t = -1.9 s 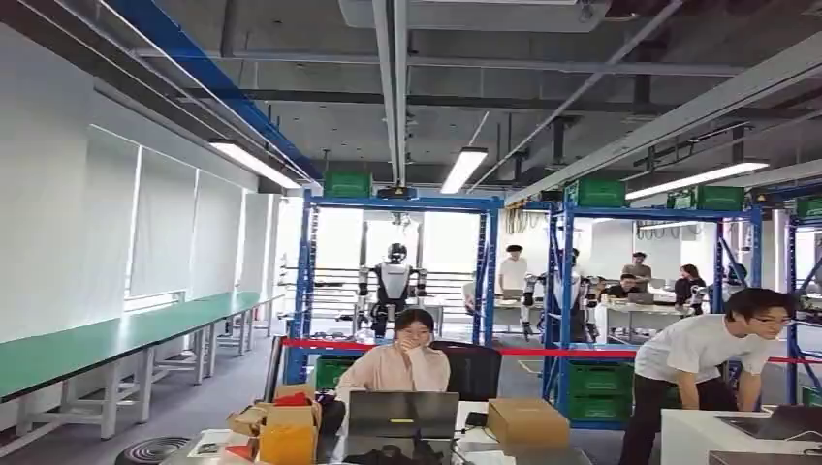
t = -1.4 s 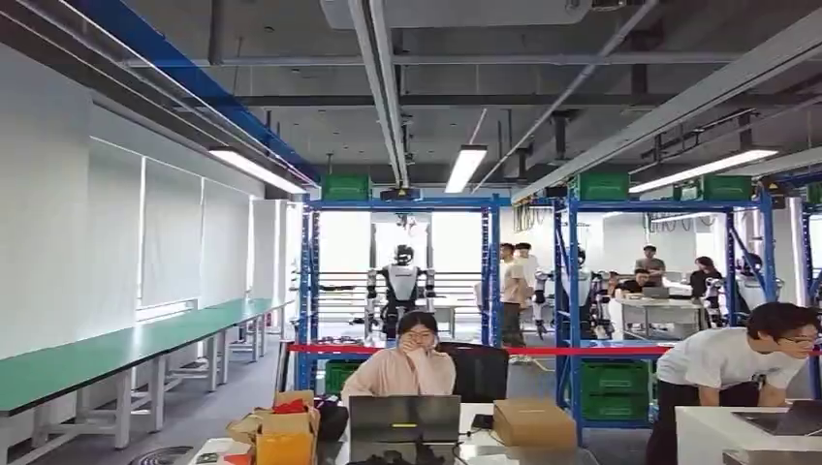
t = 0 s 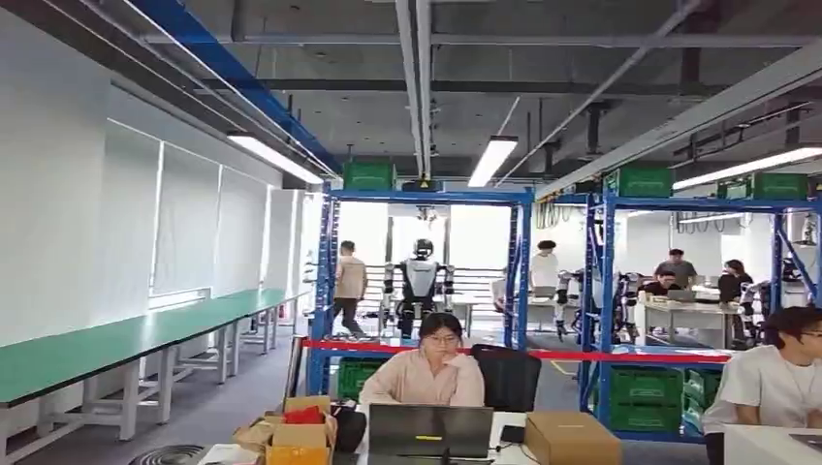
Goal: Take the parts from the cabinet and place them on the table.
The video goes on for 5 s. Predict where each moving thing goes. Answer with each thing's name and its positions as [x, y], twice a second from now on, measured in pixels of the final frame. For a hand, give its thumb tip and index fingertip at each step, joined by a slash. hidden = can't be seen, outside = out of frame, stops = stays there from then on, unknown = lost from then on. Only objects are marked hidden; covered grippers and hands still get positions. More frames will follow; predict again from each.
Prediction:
seated woman's right hand (as seen in image): [455, 356]/[443, 361] [459, 358]/[447, 364] [463, 359]/[450, 366] [464, 361]/[450, 367] [485, 369]/[470, 376] [479, 370]/[464, 376] [476, 377]/[462, 383] [489, 378]/[477, 384] [491, 380]/[479, 386] [483, 379]/[472, 385] [478, 380]/[467, 387]
seated woman's left hand (as seen in image): outside outside outside outside outside [433, 435]/[441, 441] [432, 449]/[441, 455] [445, 452]/[455, 459] [449, 454]/[459, 460] [441, 455]/[449, 460] [435, 457]/[443, 462]

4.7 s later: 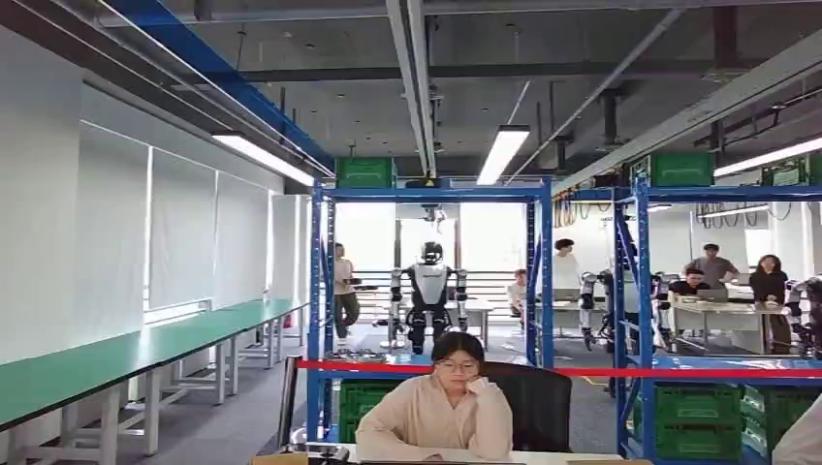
seated woman's right hand (as seen in image): [478, 379]/[466, 384] [480, 381]/[468, 388] [473, 379]/[461, 385] [469, 376]/[453, 379] [464, 375]/[445, 373] [459, 376]/[440, 368] [458, 373]/[439, 366] [456, 367]/[437, 361] [454, 362]/[436, 356] [453, 358]/[435, 352] [451, 354]/[434, 348]

